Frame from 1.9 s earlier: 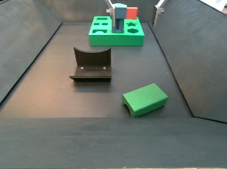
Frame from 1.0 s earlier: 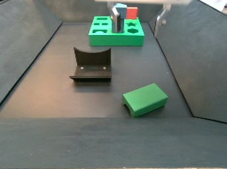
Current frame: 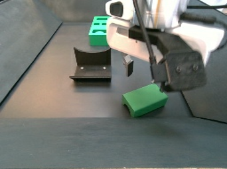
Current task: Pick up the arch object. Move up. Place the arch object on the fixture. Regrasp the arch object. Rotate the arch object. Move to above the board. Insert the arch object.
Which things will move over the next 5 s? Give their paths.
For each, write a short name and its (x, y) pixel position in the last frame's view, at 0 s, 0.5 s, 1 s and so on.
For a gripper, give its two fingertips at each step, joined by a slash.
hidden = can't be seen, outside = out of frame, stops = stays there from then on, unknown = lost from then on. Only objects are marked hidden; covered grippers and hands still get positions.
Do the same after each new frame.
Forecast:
green arch block: (145, 99) (145, 99) (145, 99) (145, 99) (142, 99) (141, 98) (140, 98) (142, 94) (142, 86) (144, 75) (148, 58)
gripper: (131, 75)/(160, 88) (140, 81)/(167, 97) (141, 85)/(167, 102) (135, 88)/(158, 105) (135, 91)/(157, 107) (140, 94)/(150, 102) (139, 94)/(149, 102) (141, 91)/(152, 99) (142, 81)/(153, 89) (144, 71)/(155, 79) (147, 57)/(160, 65)

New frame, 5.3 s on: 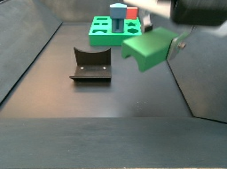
green arch block: (150, 48) (136, 29) (116, 14) (103, 8) (92, 10) (90, 16) (90, 17) (92, 32) (92, 43) (92, 51) (91, 58)
gripper: (149, 47)/(163, 54) (134, 29)/(149, 34) (112, 15)/(126, 18) (97, 6)/(110, 8) (86, 11)/(99, 13) (84, 16)/(98, 17) (84, 15)/(98, 15) (86, 26)/(99, 26) (86, 49)/(98, 49) (86, 55)/(97, 55) (78, 52)/(103, 52)

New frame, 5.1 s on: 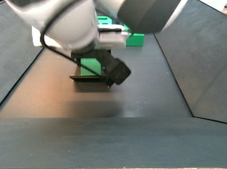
gripper: (77, 49)/(103, 49) (74, 30)/(102, 30) (72, 10)/(102, 9) (74, 5)/(103, 3) (74, 7)/(104, 4) (74, 8)/(104, 5) (74, 7)/(105, 4) (74, 4)/(106, 3) (74, 8)/(106, 6) (79, 32)/(107, 30) (81, 50)/(107, 48)

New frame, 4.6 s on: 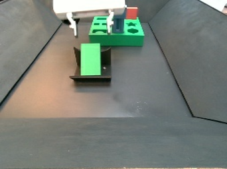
green arch block: (91, 60) (91, 60) (94, 58) (105, 47) (122, 30) (134, 19) (147, 7) (145, 10) (145, 12) stops
gripper: (79, 36)/(108, 34) (81, 53)/(107, 50) (88, 57)/(99, 56) (99, 44)/(111, 43) (117, 25)/(130, 24) outside outside (138, 1)/(152, 2) outside/(154, 3) outside/(153, 3) outside/(150, 3)

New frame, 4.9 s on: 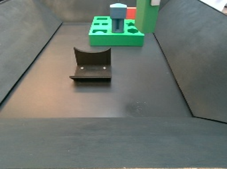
green arch block: (147, 12) (147, 12) (146, 12) (147, 12) (147, 11) (147, 15) (147, 23) (146, 33) (143, 47) (143, 51) (142, 55)
gripper: outside/(151, 3) outside/(148, 3) (149, 0)/(146, 3) (152, 1)/(144, 3) (154, 1)/(142, 2) (155, 2)/(141, 2) (155, 9)/(141, 9) (151, 30)/(138, 30) (148, 45)/(136, 45) (146, 53)/(135, 53) (153, 51)/(127, 51)

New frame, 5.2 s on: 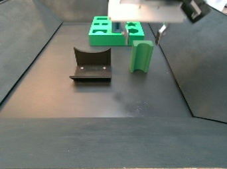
gripper: (154, 44)/(128, 44) (157, 34)/(130, 35) (155, 33)/(133, 38) (151, 31)/(136, 40) (146, 30)/(141, 41) (141, 30)/(147, 42) (137, 30)/(152, 42) (133, 31)/(156, 40) (131, 33)/(158, 39) (130, 35)/(158, 36) (130, 40)/(158, 40)

